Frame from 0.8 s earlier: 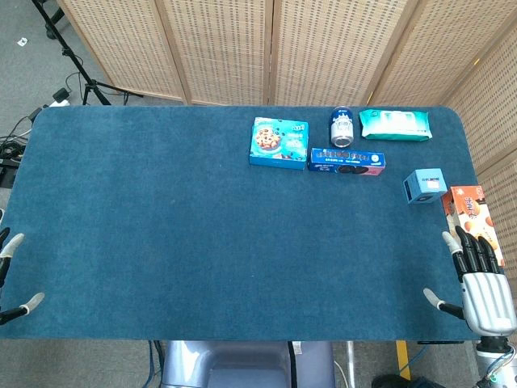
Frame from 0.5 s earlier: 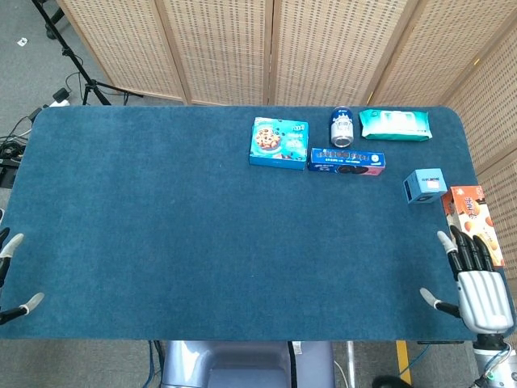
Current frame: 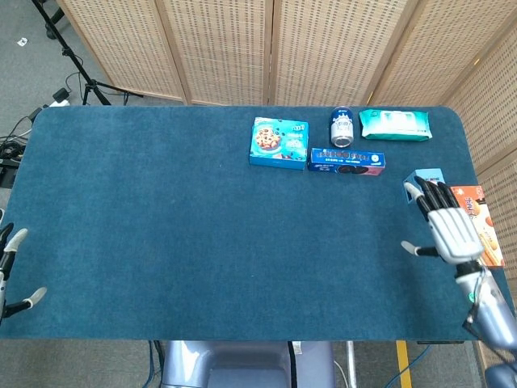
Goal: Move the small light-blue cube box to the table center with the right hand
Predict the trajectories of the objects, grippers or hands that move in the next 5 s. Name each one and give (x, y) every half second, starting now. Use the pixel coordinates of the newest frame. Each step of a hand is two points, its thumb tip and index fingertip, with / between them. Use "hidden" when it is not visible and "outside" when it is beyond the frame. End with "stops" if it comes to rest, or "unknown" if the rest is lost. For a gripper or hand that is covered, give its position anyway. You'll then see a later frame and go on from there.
small light-blue cube box: (425, 186) (425, 186) (423, 185) (410, 183) (372, 192) (348, 230) (359, 247) (351, 254) (351, 254) (351, 254) (345, 253)
left robot hand: (45, 289)/(27, 230) (48, 282)/(30, 224) (51, 278)/(34, 220) (54, 279)/(39, 221) (57, 285)/(44, 226) (53, 291)/(39, 232) (53, 291)/(38, 231) (50, 290)/(34, 230) stops
right robot hand: (402, 242)/(406, 183) (406, 219)/(407, 167) (410, 202)/(411, 157) (404, 196)/(406, 158) (374, 208)/(371, 169) (349, 247)/(335, 208) (355, 263)/(348, 222) (341, 267)/(336, 209) (342, 268)/(332, 215) (343, 269)/(330, 222) (339, 266)/(335, 228)

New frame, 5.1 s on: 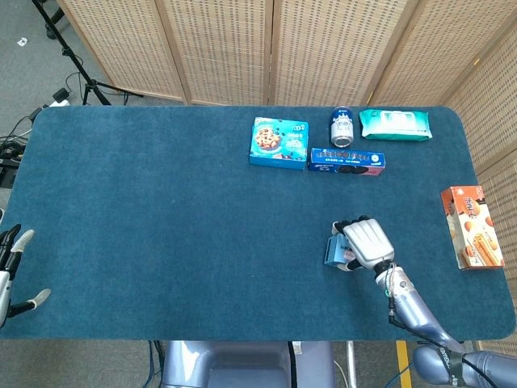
small light-blue cube box: (343, 251) (322, 238) (314, 253) (334, 254) (333, 254) (333, 255) (332, 255) (321, 251) (309, 246) (303, 247) (304, 248)
right robot hand: (337, 265)/(333, 227) (321, 252)/(320, 217) (313, 267)/(311, 234) (328, 272)/(320, 216) (340, 273)/(322, 220) (345, 277)/(325, 226) (337, 275)/(322, 232) (321, 268)/(313, 230) (307, 263)/(306, 225) (301, 262)/(304, 225) (300, 266)/(305, 222)

